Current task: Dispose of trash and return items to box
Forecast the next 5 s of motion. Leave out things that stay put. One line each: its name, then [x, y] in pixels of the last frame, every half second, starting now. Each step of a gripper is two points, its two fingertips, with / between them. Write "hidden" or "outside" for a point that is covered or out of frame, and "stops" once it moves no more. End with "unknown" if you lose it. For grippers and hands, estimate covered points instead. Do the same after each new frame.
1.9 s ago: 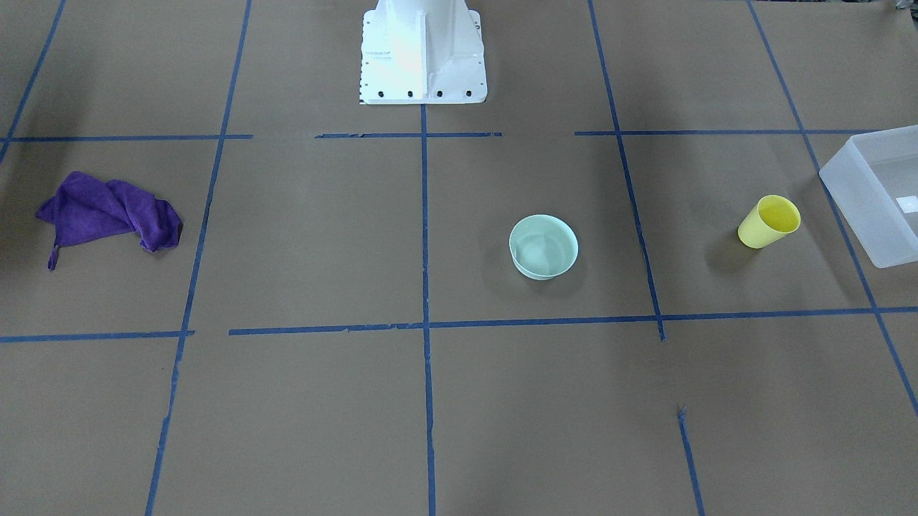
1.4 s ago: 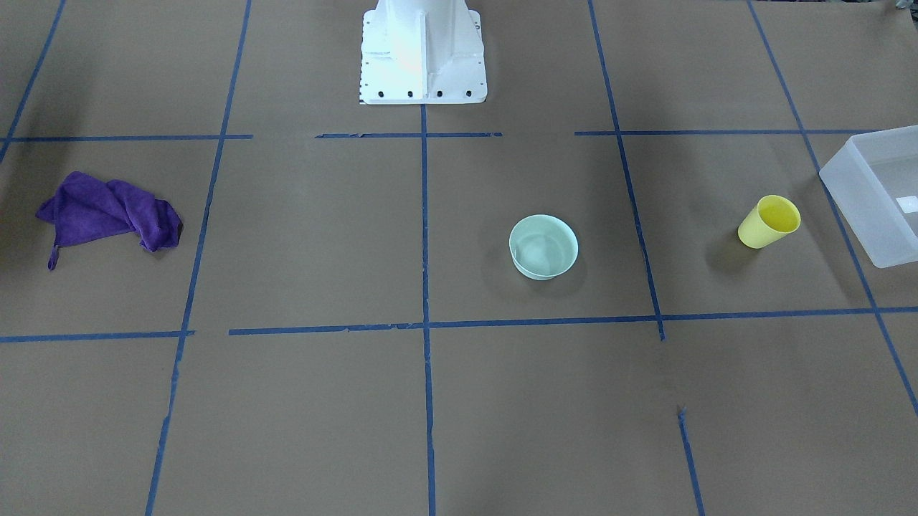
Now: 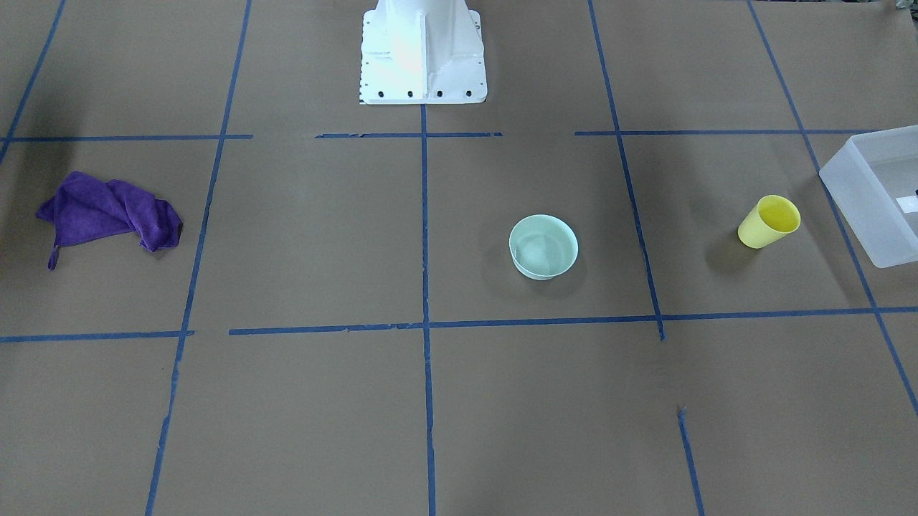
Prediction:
yellow cup: [769, 221] [769, 221] [769, 221] [769, 221] [765, 219] [817, 212] [873, 205] [913, 197] [906, 185] [898, 174] [892, 167]
robot's left gripper: outside [882, 230]/[827, 199] [843, 237]/[790, 222] [816, 227]/[777, 217] [794, 220]/[786, 217] [782, 211]/[781, 211] [861, 201]/[860, 200] outside outside outside [911, 173]/[909, 171]

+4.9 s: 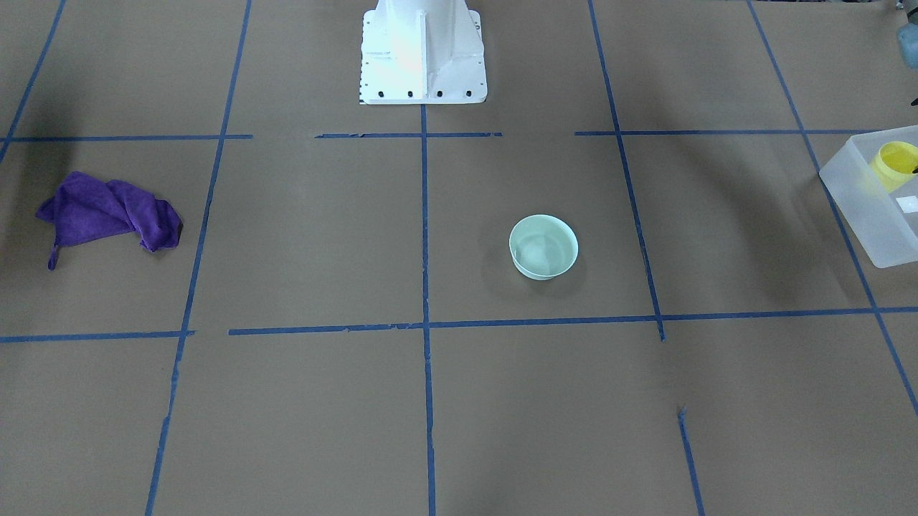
purple cloth: [109, 214] [109, 214] [109, 214] [109, 214] [109, 214] [109, 214] [97, 216] [58, 225] [20, 233] hidden hidden
robot's left gripper: [917, 173]/[916, 173] [916, 181]/[891, 165] outside/[895, 187] outside/[901, 202] stops
robot's right gripper: outside outside outside [104, 215]/[47, 238] [133, 199]/[84, 219] [140, 194]/[99, 213] [136, 200]/[120, 208] [113, 196]/[110, 198] outside outside outside

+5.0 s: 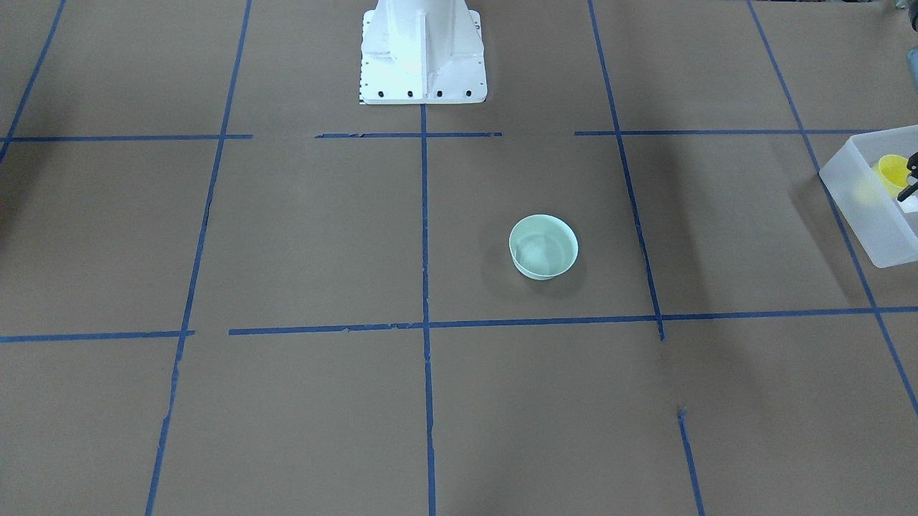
pale green bowl: [544, 247] [544, 247] [544, 247] [544, 247] [544, 247] [545, 240] [546, 230] [669, 215] [799, 201] hidden hidden
robot's left gripper: outside/[901, 201] outside/[889, 196] [820, 217]/[776, 200] [670, 222]/[633, 215] [597, 232]/[569, 232] [583, 241]/[563, 241] [571, 235]/[570, 235] [668, 218]/[667, 218] [865, 209]/[863, 208] outside outside

